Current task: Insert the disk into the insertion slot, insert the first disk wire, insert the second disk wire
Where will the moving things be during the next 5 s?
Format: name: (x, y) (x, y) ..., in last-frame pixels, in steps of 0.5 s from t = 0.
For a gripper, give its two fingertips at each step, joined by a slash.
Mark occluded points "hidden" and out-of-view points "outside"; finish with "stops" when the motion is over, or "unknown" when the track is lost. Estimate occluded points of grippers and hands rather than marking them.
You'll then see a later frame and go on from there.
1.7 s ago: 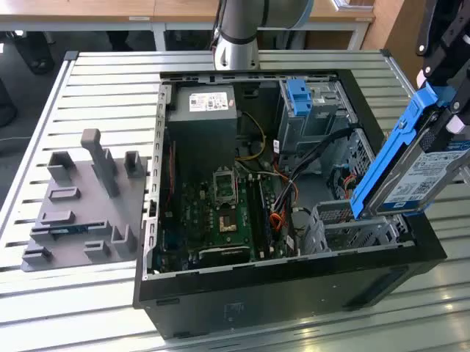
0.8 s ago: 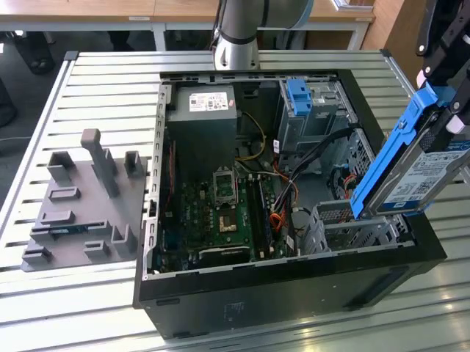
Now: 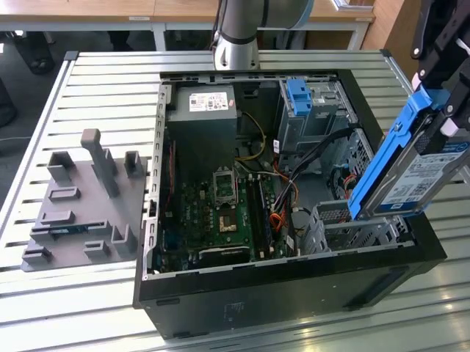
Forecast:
hard disk in blue caddy: (418, 158) (412, 158) (406, 158) (401, 158) (398, 158) (396, 159) (395, 160) (395, 161) (394, 162) stops
gripper: (410, 112)/(426, 130) (403, 114)/(418, 132) (396, 114)/(410, 132) (390, 116)/(404, 134) (386, 117)/(400, 135) (385, 119)/(399, 136) (384, 120)/(398, 138) (384, 121)/(397, 138) (383, 122)/(396, 140) stops

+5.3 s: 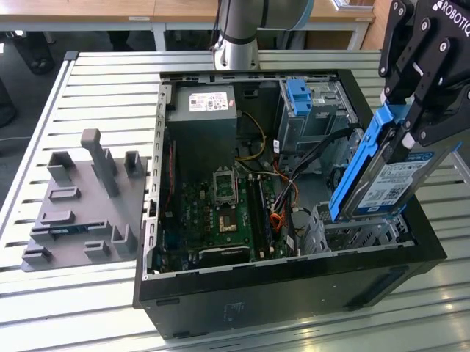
hard disk in blue caddy: (392, 165) (392, 165) (392, 166) (391, 167) (390, 168) (390, 168) (388, 168) (387, 168) (386, 169) (384, 168) (381, 167)
gripper: (381, 126)/(394, 143) (381, 127)/(394, 144) (380, 127)/(393, 145) (380, 128)/(393, 146) (379, 129)/(392, 146) (379, 130)/(392, 147) (378, 131)/(391, 148) (378, 132)/(391, 149) (375, 132)/(388, 149) (373, 132)/(385, 149) (370, 131)/(382, 148)

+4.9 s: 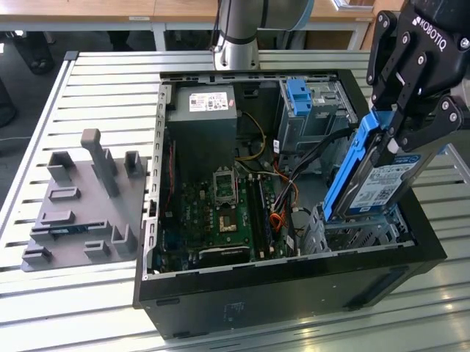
hard disk in blue caddy: (382, 167) (378, 168) (376, 169) (374, 171) (373, 173) (372, 175) (371, 176) (370, 177) stops
gripper: (370, 131)/(383, 148) (367, 131)/(379, 148) (365, 134)/(377, 150) (364, 137)/(375, 153) (363, 139)/(374, 156) (362, 141)/(373, 158) (361, 143)/(372, 159) (361, 143)/(372, 160) stops

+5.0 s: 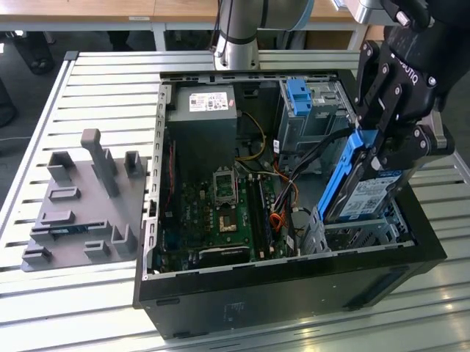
hard disk in blue caddy: (368, 180) (367, 181) (366, 182) (365, 183) (365, 184) (364, 185) (363, 186) (363, 187) (362, 189) stops
gripper: (360, 146)/(370, 162) (359, 148)/(370, 164) (358, 149)/(369, 165) (358, 150)/(368, 166) (357, 151)/(368, 167) (357, 152)/(367, 168) (356, 154)/(367, 170) (355, 155)/(366, 171) stops

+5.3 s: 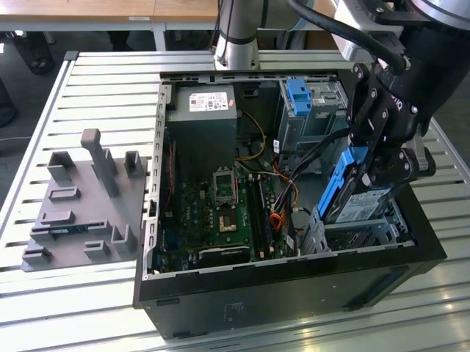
hard disk in blue caddy: (360, 191) (359, 193) (358, 194) (357, 196) (356, 197) (355, 200) (351, 207) (347, 213) (344, 220) (340, 227) (340, 227)
gripper: (354, 159)/(364, 175) (353, 161)/(363, 177) (352, 163)/(362, 178) (352, 164)/(362, 180) (351, 165)/(361, 181) (350, 167)/(360, 183) (349, 170)/(359, 185) (348, 172)/(358, 188) (347, 174)/(357, 190) (345, 174)/(357, 194) (346, 179)/(355, 194)

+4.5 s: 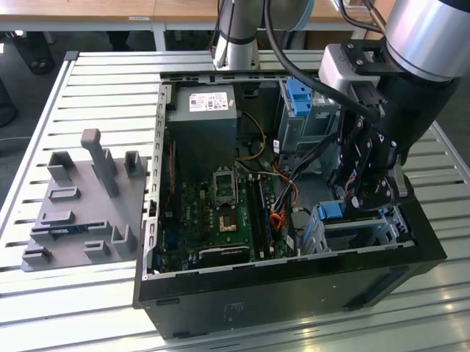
gripper: (345, 174)/(357, 194) (346, 179)/(355, 194) (349, 187)/(350, 189) (349, 188)/(349, 189) (349, 189)/(349, 189) (349, 189)/(349, 189) (351, 189)/(351, 189) (355, 187)/(355, 188) (358, 187)/(358, 187) (360, 183)/(360, 183) (363, 180)/(363, 181)

